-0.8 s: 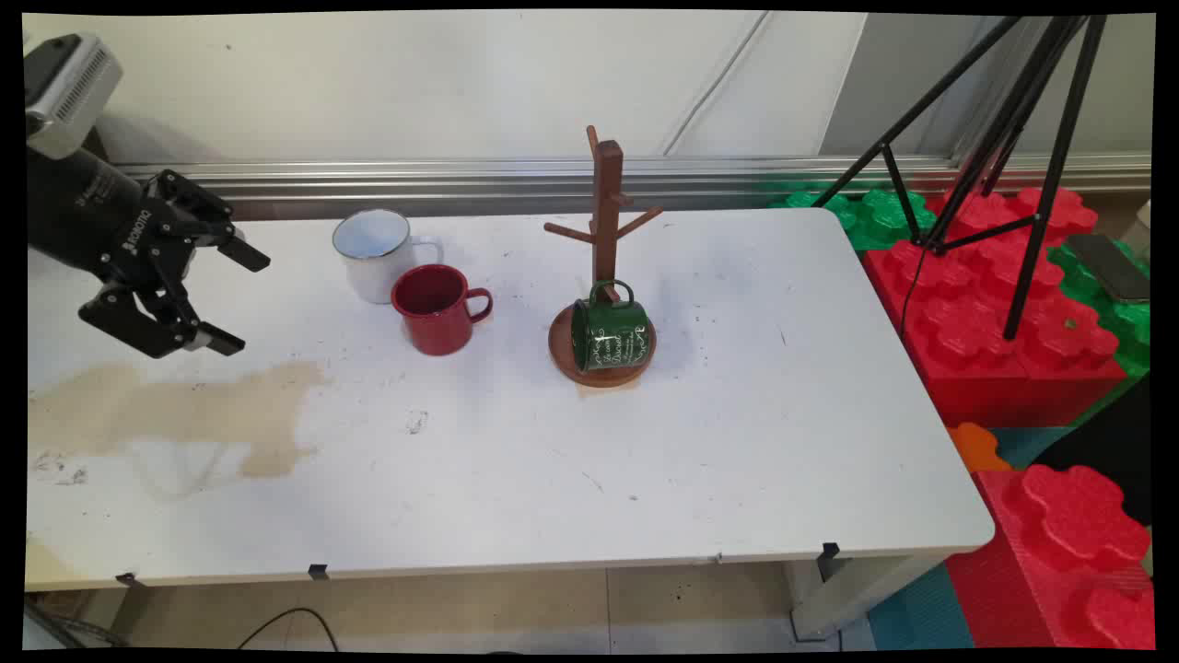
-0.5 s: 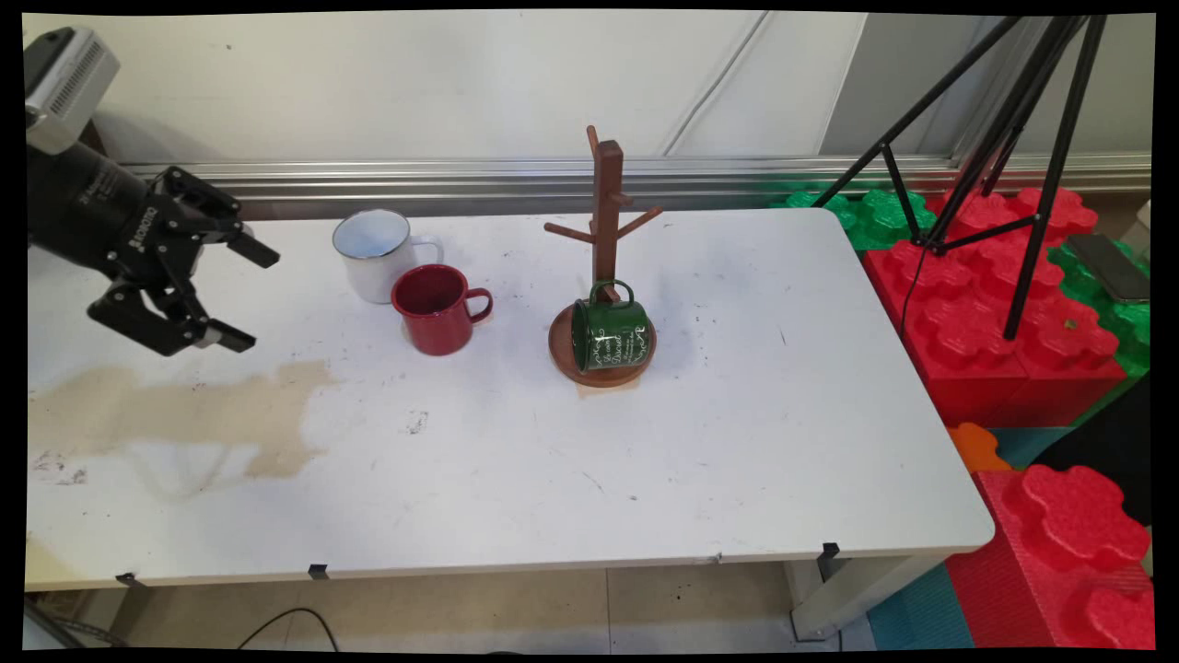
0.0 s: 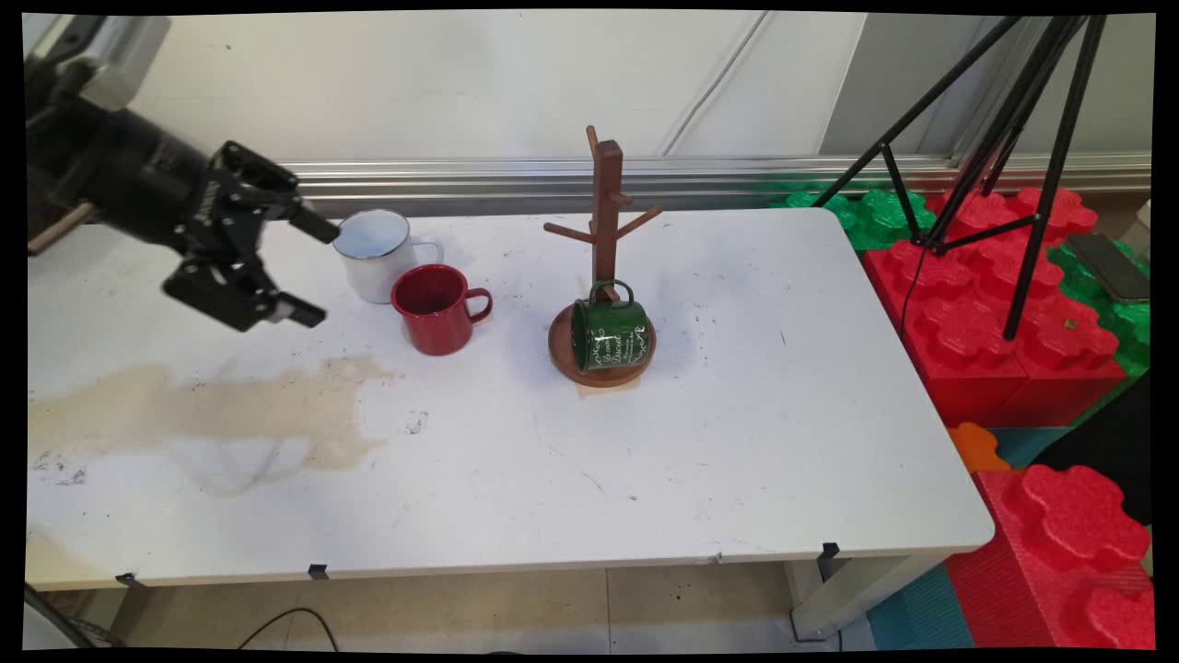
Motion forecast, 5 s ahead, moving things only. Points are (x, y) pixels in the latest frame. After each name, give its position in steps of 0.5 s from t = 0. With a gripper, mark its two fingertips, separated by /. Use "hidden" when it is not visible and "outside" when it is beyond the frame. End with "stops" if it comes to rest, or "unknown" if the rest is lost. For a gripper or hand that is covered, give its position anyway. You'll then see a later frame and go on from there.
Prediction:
black robot gripper: (337, 234)/(324, 319) (396, 253)/(397, 332) (429, 274)/(438, 351) (460, 295)/(476, 371) (493, 298)/(518, 366) (532, 303)/(562, 365) (554, 313)/(584, 372) (578, 321)/(613, 375) (600, 329)/(636, 376) (610, 342)/(629, 362) (614, 347)/(625, 356)

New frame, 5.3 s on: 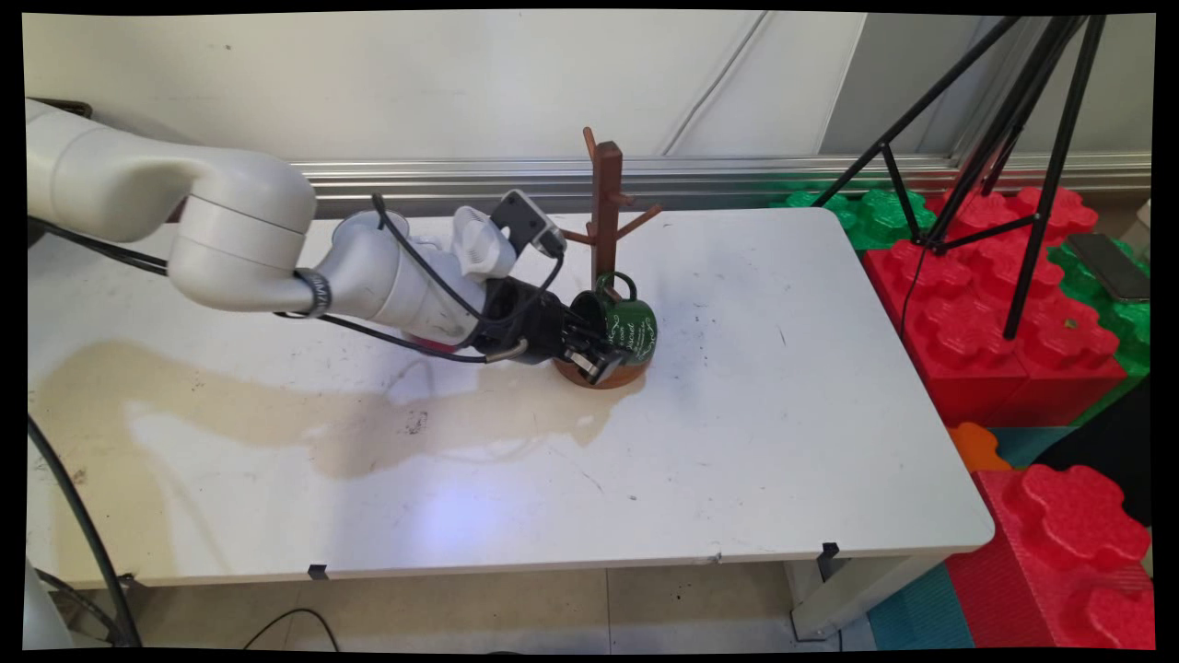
green patterned mug: (615, 326) (617, 326) (593, 345) (525, 347) (451, 332) (391, 327) (341, 329) (290, 331) (285, 338) (305, 345) (319, 348)
black robot gripper: (615, 348)/(625, 355) (614, 350)/(623, 357) (583, 371)/(591, 380) (510, 377)/(516, 386) (435, 363)/(440, 372) (376, 356)/(379, 366) (327, 355)/(329, 364) (279, 354)/(279, 363) (275, 358)/(275, 366) (297, 362)/(297, 369) (315, 361)/(315, 369)

